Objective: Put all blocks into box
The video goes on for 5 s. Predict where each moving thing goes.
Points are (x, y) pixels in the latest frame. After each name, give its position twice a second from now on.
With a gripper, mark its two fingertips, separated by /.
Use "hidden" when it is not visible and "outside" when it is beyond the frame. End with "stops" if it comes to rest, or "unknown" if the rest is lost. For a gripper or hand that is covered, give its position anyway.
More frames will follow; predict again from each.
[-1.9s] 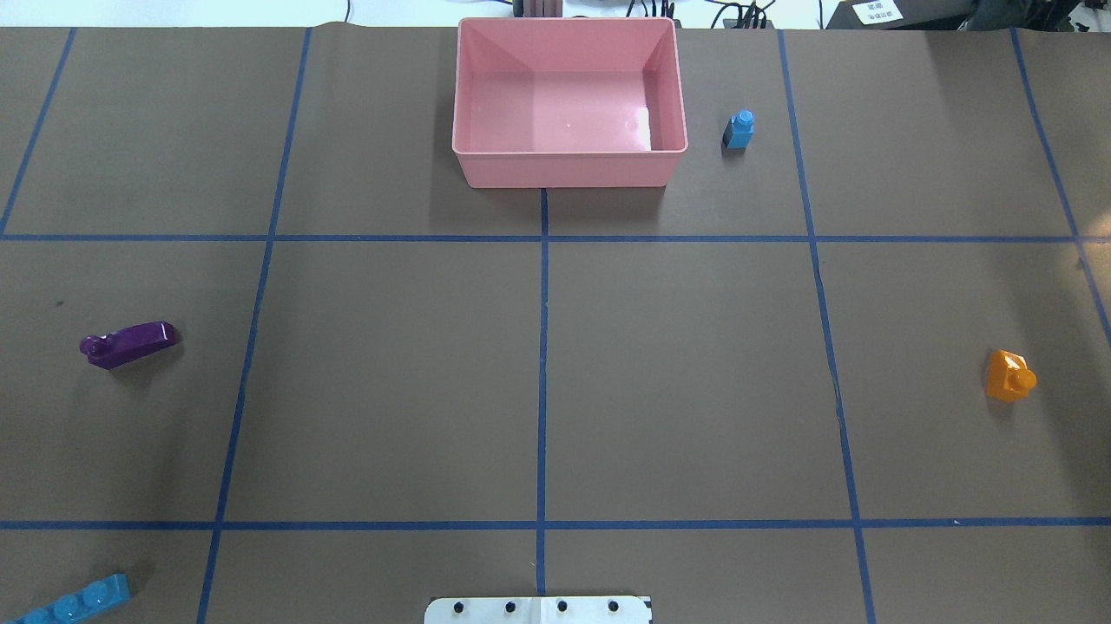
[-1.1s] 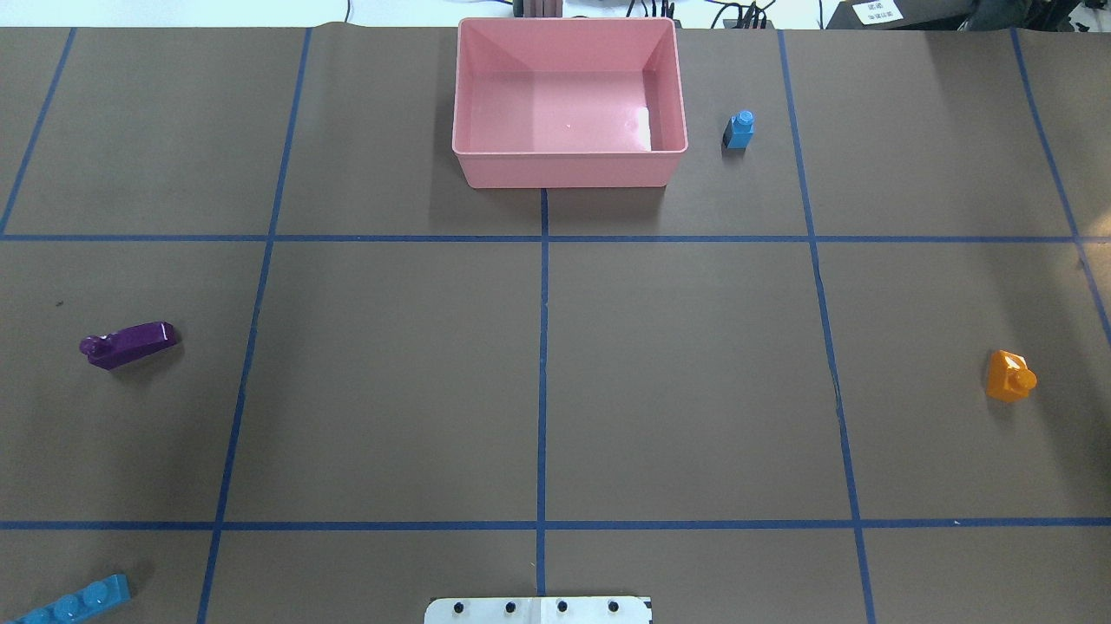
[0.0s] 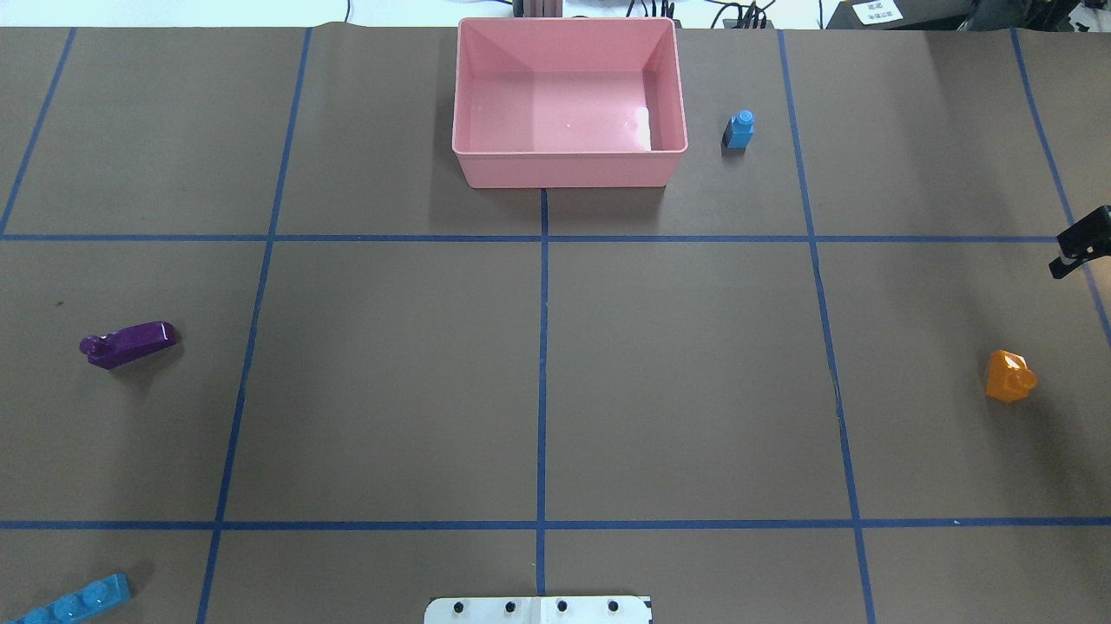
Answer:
orange block: (1010, 376) (1010, 376) (1010, 376) (1010, 376) (1010, 376) (1016, 378) (1033, 344) (1056, 258) (1009, 161) (953, 121) (916, 104)
robot's left gripper: outside outside outside outside outside outside outside outside/(12, 219) (34, 277)/(81, 317) (75, 322)/(114, 366) (85, 317)/(124, 362)
robot's right gripper: (1047, 279)/outside (1000, 338)/(1067, 341) (985, 368)/(1051, 368) (979, 379)/(1044, 380) (971, 374)/(1035, 375) (983, 380)/(1019, 381) (994, 360)/(1019, 361) (1031, 265)/(1057, 267) (985, 160)/(1011, 163) (926, 107)/(953, 112) (885, 104)/(911, 109)

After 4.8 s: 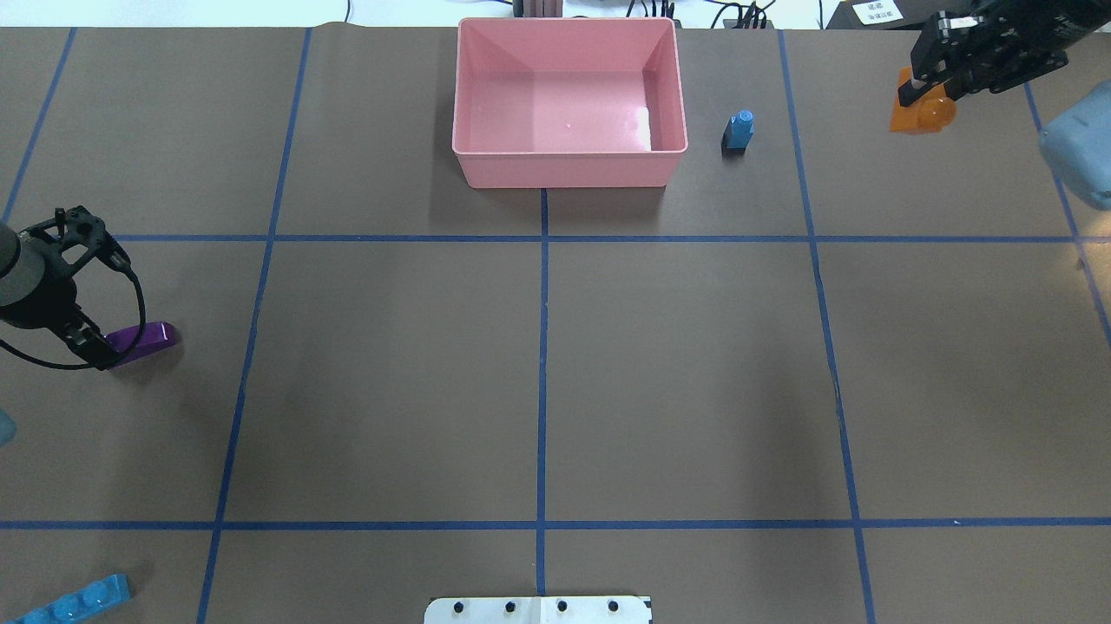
orange block: (922, 106) (910, 101) (898, 97) (870, 88) (799, 66) (729, 44) (650, 67) (611, 131) stops
purple block: (130, 343) (131, 344) (131, 346) (132, 340) (134, 314) (135, 287) (149, 228) (234, 122) (362, 77) (493, 40) (517, 67)
robot's left gripper: (77, 316)/(116, 362) (102, 322)/(139, 367) (114, 328)/(147, 370) (112, 364)/(128, 384) (99, 371)/(115, 386) (114, 310)/(134, 321) (132, 240)/(154, 247) (214, 141)/(240, 141) (357, 51)/(382, 45) (481, 44)/(505, 38) (509, 71)/(532, 66)
robot's right gripper: (898, 104)/(924, 109) (878, 99)/(905, 104) (869, 93)/(896, 98) (867, 92)/(893, 97) (844, 92)/(871, 96) (722, 43)/(749, 44) (633, 64)/(655, 63) (610, 81)/(650, 79) (680, 58)/(737, 55) (755, 88)/(809, 79) (743, 110)/(796, 101)

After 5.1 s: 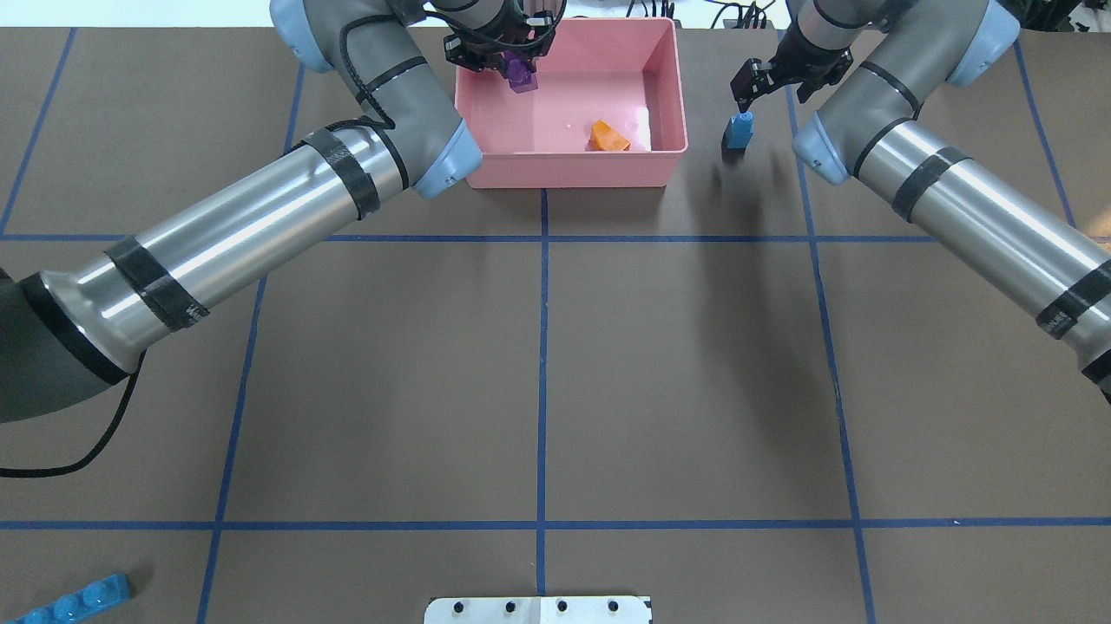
purple block: (519, 69) (518, 102) (517, 123) stops
small blue block: (739, 130) (739, 130) (739, 130) (742, 127) (734, 100) (709, 44) (652, 56) (628, 80) (638, 81) stops
robot's left gripper: (509, 74)/(532, 69) (514, 85)/(538, 80) (499, 84)/(560, 72) (501, 77)/(563, 64) (495, 74)/(558, 61) (390, 85)/(456, 73) (244, 165)/(313, 168) (129, 278)/(200, 291) (87, 419)/(155, 448) (59, 496)/(113, 543) (53, 557)/(97, 613)
robot's right gripper: (739, 112)/(792, 104) (713, 124)/(766, 115) (708, 138)/(757, 129) (720, 140)/(750, 135) (727, 111)/(747, 109) (698, 44)/(720, 45) (618, 58)/(640, 58) (596, 59)/(648, 60) (651, 61)/(713, 67) (751, 101)/(817, 106) (822, 150)/(890, 149)

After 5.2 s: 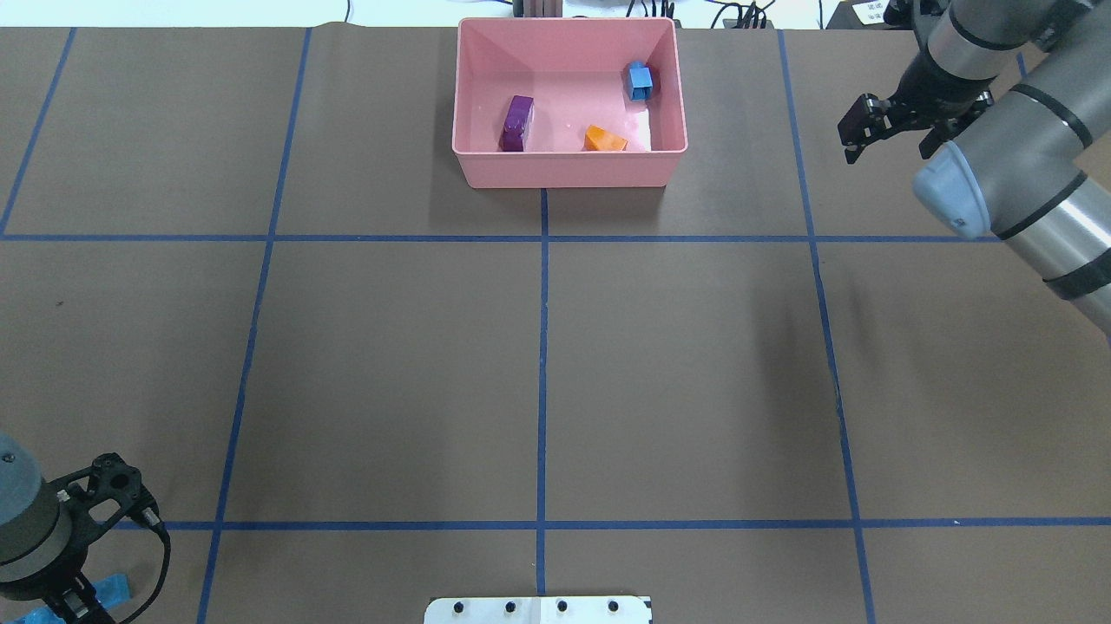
long blue block: (75, 601) (75, 601) (75, 601) (78, 604) (82, 606) (83, 609) (69, 602) (88, 546) (124, 460) (196, 342) (235, 262)
robot's left gripper: (52, 567)/outside (47, 581)/outside (45, 585)/outside (46, 591)/outside (62, 591)/outside (66, 612)/outside outside (53, 576)/(74, 591) (123, 448)/(147, 458) (189, 334)/(216, 342) (233, 231)/(262, 236)
robot's right gripper: (845, 164)/(913, 160) (913, 210)/(981, 206) (1006, 268)/(1074, 258) (1079, 305)/outside outside outside outside outside outside outside outside

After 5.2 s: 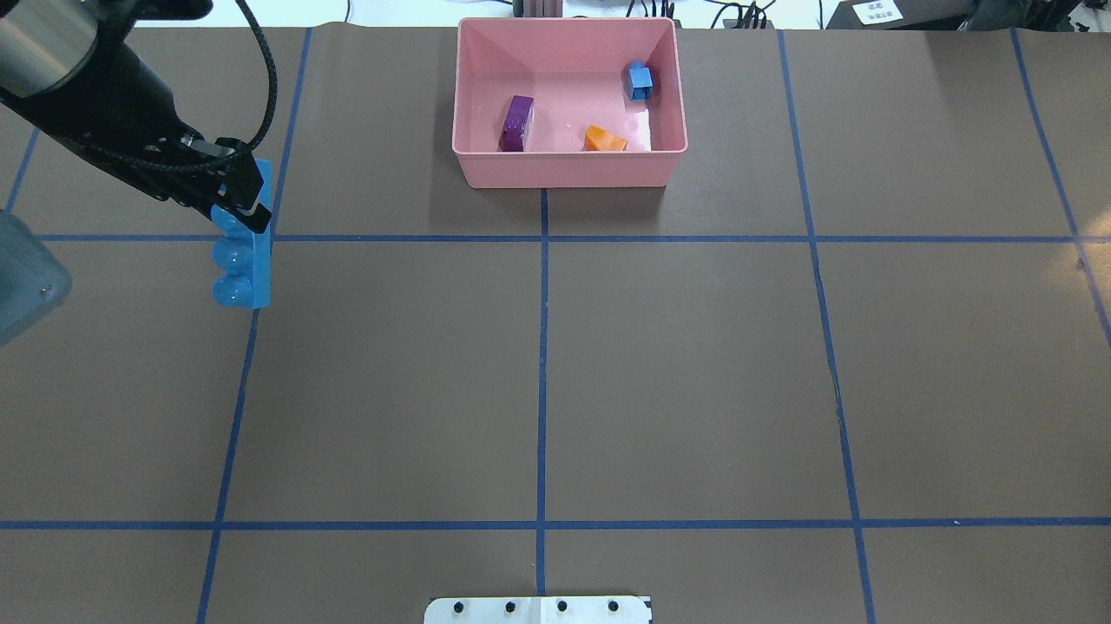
long blue block: (243, 234) (245, 230) (247, 228) (271, 212) (369, 149) (491, 83) (542, 65) (545, 75) (569, 118) (581, 120) (581, 120)
robot's left gripper: (236, 221)/(266, 225) (239, 217)/(268, 221) (240, 217)/(268, 220) (250, 210)/(279, 213) (363, 125)/(393, 123) (494, 75)/(521, 70) (529, 42)/(554, 38) (531, 51)/(556, 48) (512, 68)/(573, 59) (428, 55)/(495, 47) (240, 51)/(315, 60)
robot's right gripper: outside outside outside outside outside outside outside outside outside (1079, 58)/(1106, 48) (789, 36)/(814, 32)

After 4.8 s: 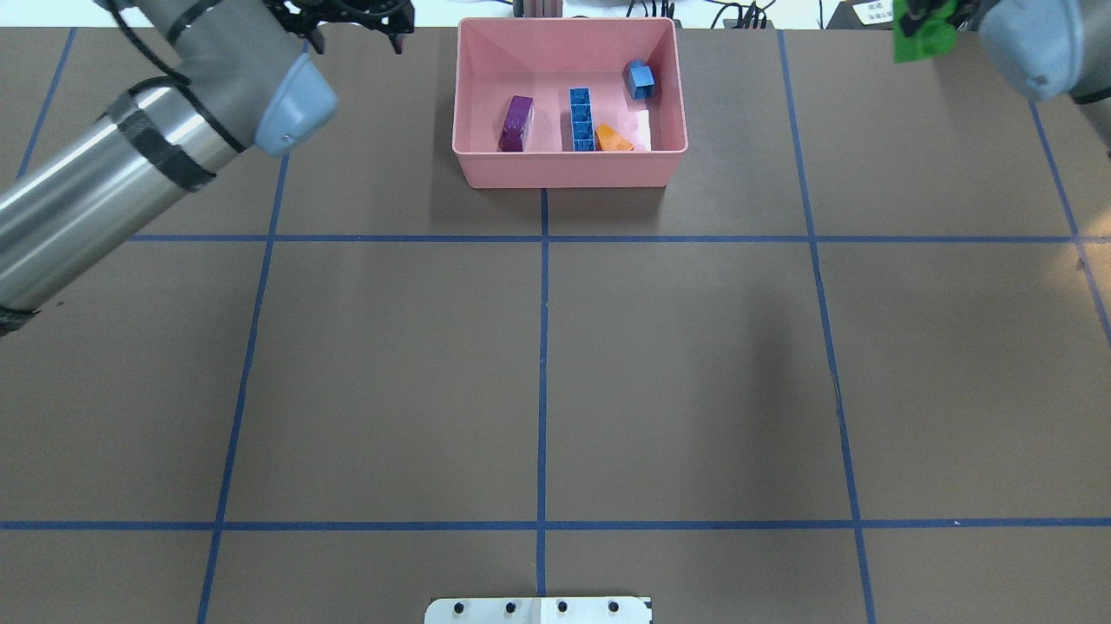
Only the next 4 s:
green block: (924, 28) (726, 40) (679, 71) (648, 104) stops
robot's left gripper: (326, 49)/(397, 50) (144, 69)/(223, 89) (30, 111)/(111, 140) outside/(71, 142) outside outside outside outside outside
robot's right gripper: (899, 34)/(925, 28) (700, 47)/(724, 44) (635, 58)/(664, 57) (659, 19)/(723, 21) (823, 21)/(892, 23) (1040, 148)/(1105, 145) outside outside outside

